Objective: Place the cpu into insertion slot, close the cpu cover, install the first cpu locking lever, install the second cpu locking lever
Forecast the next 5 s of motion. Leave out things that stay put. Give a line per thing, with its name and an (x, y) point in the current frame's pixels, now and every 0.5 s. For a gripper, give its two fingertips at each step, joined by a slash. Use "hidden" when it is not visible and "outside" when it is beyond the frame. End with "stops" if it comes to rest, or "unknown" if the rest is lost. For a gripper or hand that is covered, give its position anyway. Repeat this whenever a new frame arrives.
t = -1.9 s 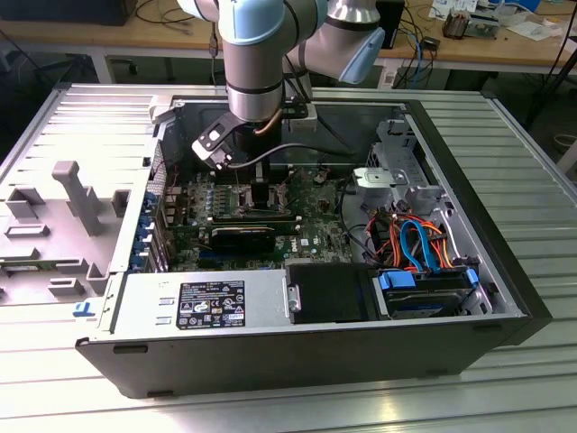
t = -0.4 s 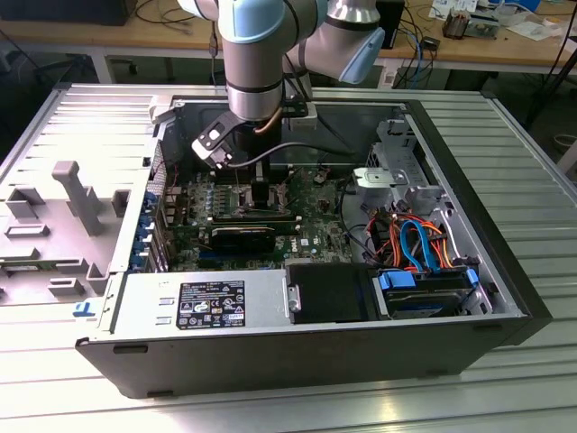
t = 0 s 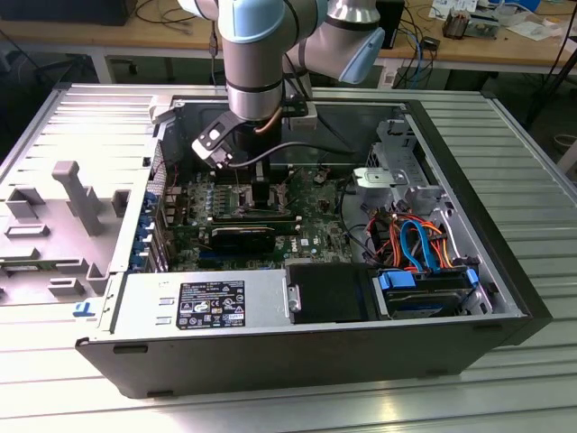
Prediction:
gripper: (261, 206)/(260, 189) (261, 206)/(260, 189) (262, 207)/(260, 190) (262, 208)/(260, 191) (262, 208)/(260, 191) (262, 209)/(260, 189) (262, 207)/(260, 187) (262, 203)/(260, 183) (262, 199)/(260, 188) (261, 194)/(261, 191) (261, 188)/(261, 187)

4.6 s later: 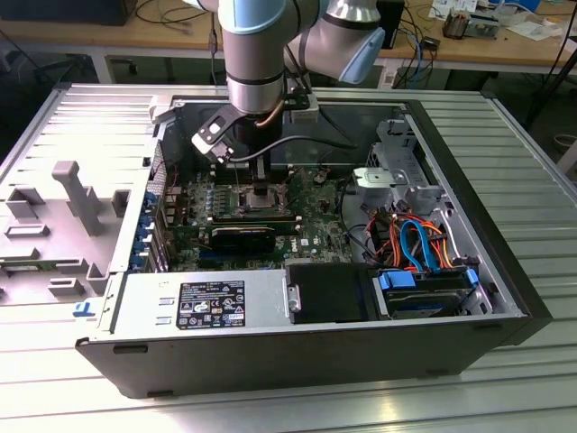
gripper: (261, 193)/(261, 190) (261, 187)/(261, 187) (261, 187)/(261, 187) (261, 187)/(261, 187) (261, 188)/(261, 187) (261, 189)/(261, 189) (262, 189)/(262, 189) (264, 187)/(264, 187) (269, 185)/(269, 184) (271, 182)/(271, 182) (275, 178)/(275, 178)

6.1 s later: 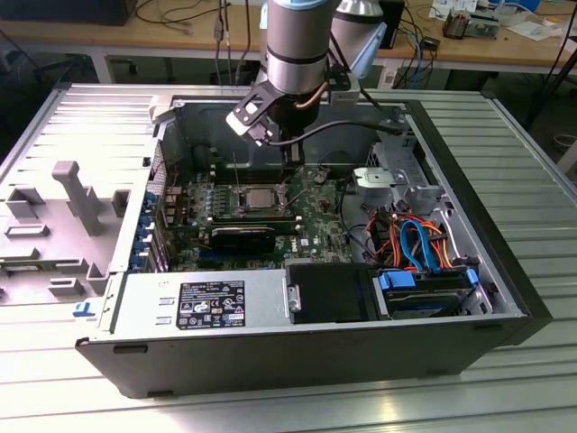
gripper: (288, 173)/(288, 173) (292, 170)/(292, 169) (300, 167)/(300, 166) (308, 166)/(308, 165) (315, 167)/(315, 166) (316, 170)/(316, 170) (316, 174)/(316, 174) (314, 176)/(314, 175) (312, 176)/(312, 176) (308, 176)/(308, 176) (300, 176)/(300, 176)

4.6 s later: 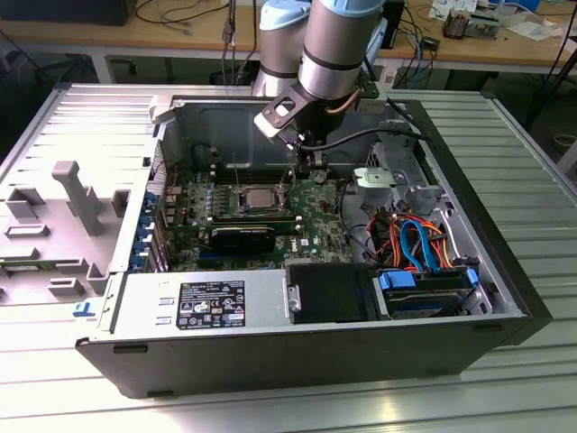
metal CPU cover: (287, 184) (285, 184) (284, 184) (283, 183) (282, 183) (280, 183) (271, 187) (264, 192) (261, 196) stops
gripper: (305, 176)/(305, 176) (300, 176)/(300, 176) (297, 176)/(297, 176) (295, 176)/(295, 176) (294, 176)/(294, 176) (292, 176)/(292, 176) (290, 176)/(290, 176) (288, 176)/(288, 176) (286, 176)/(286, 176) (282, 177)/(282, 177) (278, 179)/(278, 178)

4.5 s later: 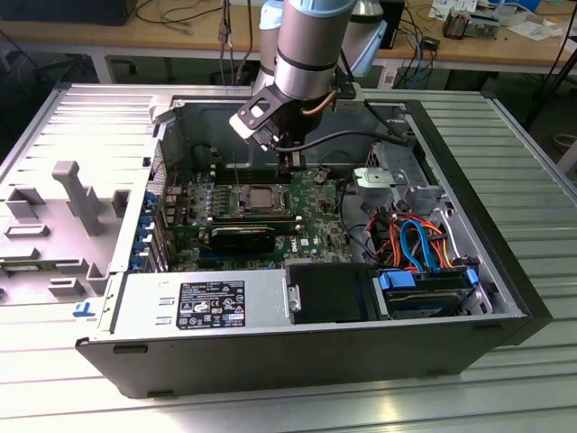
gripper: (282, 177)/(282, 177) (278, 179)/(278, 178) (272, 182)/(272, 182) (265, 186)/(265, 186) (258, 190)/(258, 190) (253, 192)/(253, 192) (251, 194)/(251, 194) (251, 195)/(251, 195) (251, 196)/(251, 196) (256, 195)/(256, 195) (263, 194)/(263, 194)

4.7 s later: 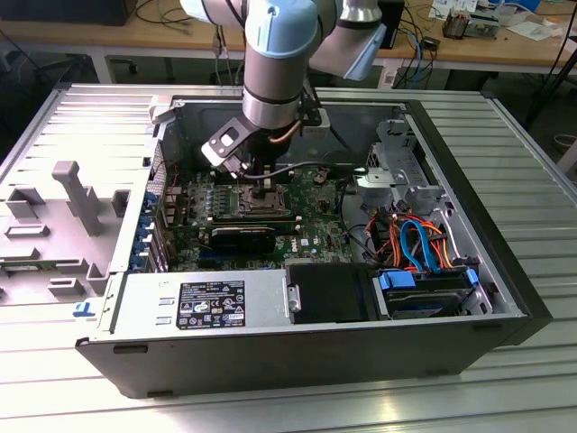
gripper: (259, 195)/(259, 195) (266, 193)/(266, 193) (267, 189)/(267, 189) stops

